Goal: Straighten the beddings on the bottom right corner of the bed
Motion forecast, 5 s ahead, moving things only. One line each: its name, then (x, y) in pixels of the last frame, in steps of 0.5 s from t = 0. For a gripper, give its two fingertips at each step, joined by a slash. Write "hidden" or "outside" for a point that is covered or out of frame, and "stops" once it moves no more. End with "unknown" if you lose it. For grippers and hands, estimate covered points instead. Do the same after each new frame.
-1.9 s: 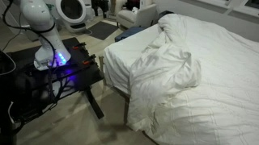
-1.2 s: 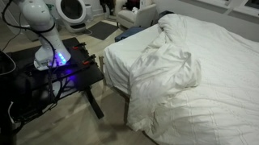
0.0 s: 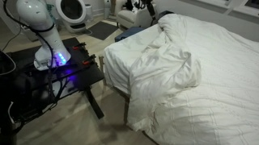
gripper: (155, 19)/(152, 15) (168, 25)/(166, 20) (176, 34)/(176, 29) (177, 46)/(178, 41) (174, 55)/(178, 50) (167, 59)/(171, 56) (165, 63)/(169, 60) (164, 66)/(170, 63) (165, 68)/(169, 66) (167, 68)/(168, 67) (165, 65)/(166, 65)

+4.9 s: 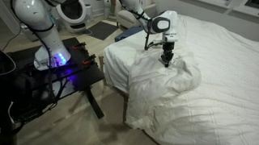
white duvet: (196, 82) (196, 82) (195, 81) (193, 80) (192, 79) (190, 78) stops
gripper: (167, 67)/(167, 67) (159, 58)/(159, 58) (146, 48)/(146, 48) (136, 42)/(136, 42) (128, 38)/(128, 38) (118, 35)/(118, 35) (108, 30)/(108, 30) (104, 25)/(103, 25) (105, 21)/(103, 18) (120, 20)/(119, 15) (130, 23)/(128, 17)

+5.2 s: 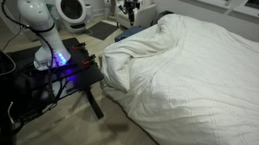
gripper: (132, 25)/(130, 20) (136, 34)/(133, 28) (135, 40)/(131, 34) (136, 43)/(132, 37) (134, 46)/(130, 40) (133, 47)/(128, 41) (132, 49)/(128, 43) (132, 57)/(127, 50) (132, 62)/(127, 57) (136, 58)/(135, 56) (145, 48)/(145, 48)

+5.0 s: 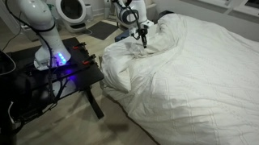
gripper: (145, 48)/(145, 48) (142, 48)/(142, 48) (142, 50)/(139, 48) (145, 52)/(140, 48) (145, 52)/(139, 48) (141, 60)/(133, 56) (137, 65)/(130, 60) (136, 60)/(130, 53) (132, 61)/(128, 54) (130, 63)/(128, 58) (128, 57)/(128, 57)

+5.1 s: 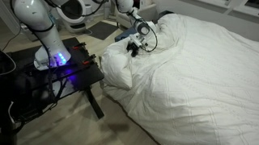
white duvet: (189, 78) (188, 77) (188, 77) (187, 77) (187, 76) (186, 76) (186, 75) (185, 75) stops
gripper: (128, 56)/(127, 55) (127, 55)/(127, 55) (127, 51)/(127, 51) (120, 42)/(120, 42) (116, 39)/(116, 39) (113, 39)/(113, 39) (111, 38)/(111, 38) (106, 34)/(106, 34) (102, 33)/(102, 33) (99, 33)/(99, 33) (99, 32)/(96, 31)

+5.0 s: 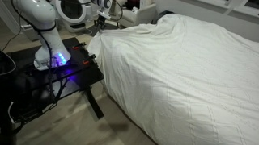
gripper: (99, 32)/(96, 31) (106, 30)/(99, 28) (119, 30)/(112, 29) (131, 27)/(125, 26) (139, 27)/(133, 26) (140, 28)/(134, 27) (142, 31)/(137, 30) (141, 37)/(137, 35) (140, 41)/(138, 38) (140, 43)/(138, 40) (139, 41)/(139, 40)

